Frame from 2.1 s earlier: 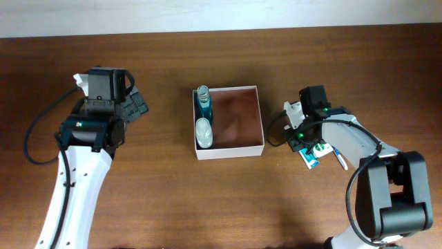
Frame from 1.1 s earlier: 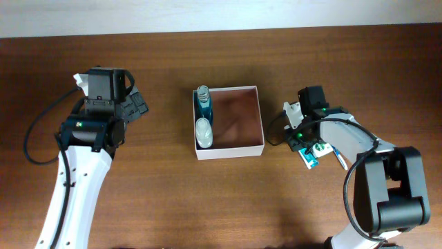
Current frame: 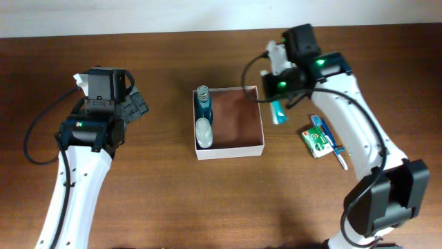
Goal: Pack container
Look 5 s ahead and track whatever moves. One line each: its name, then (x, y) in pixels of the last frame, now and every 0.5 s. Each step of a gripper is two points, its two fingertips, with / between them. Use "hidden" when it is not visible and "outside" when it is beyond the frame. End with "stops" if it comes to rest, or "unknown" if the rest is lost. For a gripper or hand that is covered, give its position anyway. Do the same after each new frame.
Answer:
teal toothpaste tube: (272, 98) (235, 106) (232, 115) (230, 123) (229, 127) (224, 127) stops
robot's right gripper: (263, 89)/(263, 89) (229, 96)/(229, 96) (228, 105)/(229, 105) (223, 113)/(224, 113) (222, 114)/(226, 114) (227, 115)/(232, 114) (292, 121)/(299, 120) (317, 140)/(327, 141) (305, 140)/(328, 138) (299, 147)/(321, 145) (296, 143)/(315, 143)

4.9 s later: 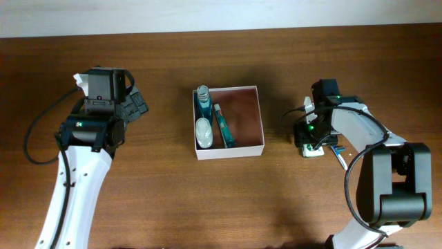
white cardboard box: (228, 122) (228, 122) (228, 122) (228, 122) (228, 122) (228, 122) (218, 123) stops
white-capped bottle: (204, 133) (204, 133) (204, 133) (204, 133) (204, 133) (204, 133) (193, 132) stops
teal toothpaste tube: (224, 127) (224, 127) (224, 127) (224, 127) (224, 127) (224, 127) (215, 127) stops
green and white soap packet: (312, 142) (310, 142) (304, 141) (273, 125) (271, 124) stops
robot's right gripper: (295, 144)/(316, 143) (298, 144)/(312, 143) (298, 143)/(307, 144) (280, 110)/(287, 110) (281, 119)/(293, 119) (262, 127)/(273, 126) (252, 125)/(266, 123) (253, 124)/(269, 122) (259, 123)/(275, 118) (256, 124)/(276, 119) (260, 126)/(280, 123)

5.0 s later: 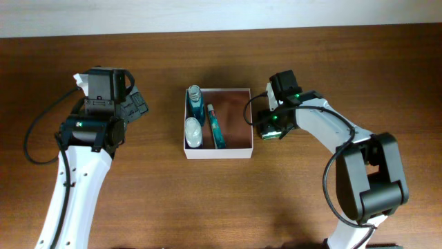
green and white soap packet: (269, 125) (270, 125) (273, 121) (276, 107) (262, 107) (242, 112) (226, 116) (225, 123) (231, 124) stops
robot's right gripper: (260, 126)/(280, 123) (258, 125)/(278, 122) (269, 124)/(278, 123) (275, 111)/(284, 110) (242, 99)/(252, 98) (225, 106)/(234, 105) (219, 116)/(228, 115) (216, 120)/(231, 119) (213, 117)/(232, 115) (273, 99)/(295, 98) (320, 116)/(340, 118)

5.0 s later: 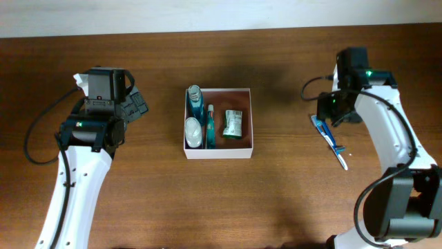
blue and white toothbrush: (329, 142) (329, 142) (329, 143) (325, 144) (323, 144) (321, 144) stops
blue disposable razor: (331, 136) (331, 136) (331, 136) (329, 136) (327, 136) stops
robot's right gripper: (320, 116)/(340, 118) (312, 135)/(330, 135) (311, 134)/(336, 134) (306, 138)/(329, 139) (297, 135)/(318, 137) (300, 134)/(320, 135) (300, 128)/(320, 127) (296, 131)/(313, 128) (298, 137)/(312, 134) (299, 139)/(311, 136) (308, 146)/(318, 144)

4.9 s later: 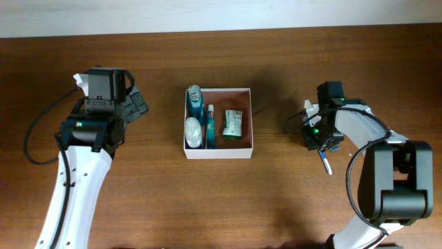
blue and white toothbrush: (318, 145) (314, 145) (310, 144) (288, 133) (262, 120) (236, 107) (228, 111) (226, 118) (227, 123) (225, 128) (224, 129)
robot's right gripper: (306, 146)/(318, 143) (312, 145)/(315, 145) (309, 142)/(309, 142) (292, 123)/(292, 123) (252, 102)/(252, 102) (229, 103)/(229, 103) (225, 111)/(225, 111) (223, 120)/(223, 120) (225, 126)/(225, 126) (221, 128)/(228, 123) (245, 111)/(258, 105)

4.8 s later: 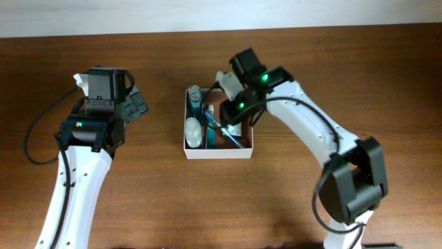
blue disposable razor: hidden hidden (323, 138) (323, 138) (310, 132) (285, 121) (261, 110) (244, 108) (231, 115) (226, 119) (227, 120)
robot's right gripper: (221, 119)/(229, 115) (288, 110)/(309, 104) (313, 128)/(332, 127) (310, 137)/(325, 136) (315, 137)/(319, 136) (313, 139)/(313, 139) (264, 98)/(264, 98) (232, 108)/(232, 108) (222, 114)/(223, 114) (221, 119)/(222, 119) (217, 122)/(226, 117)

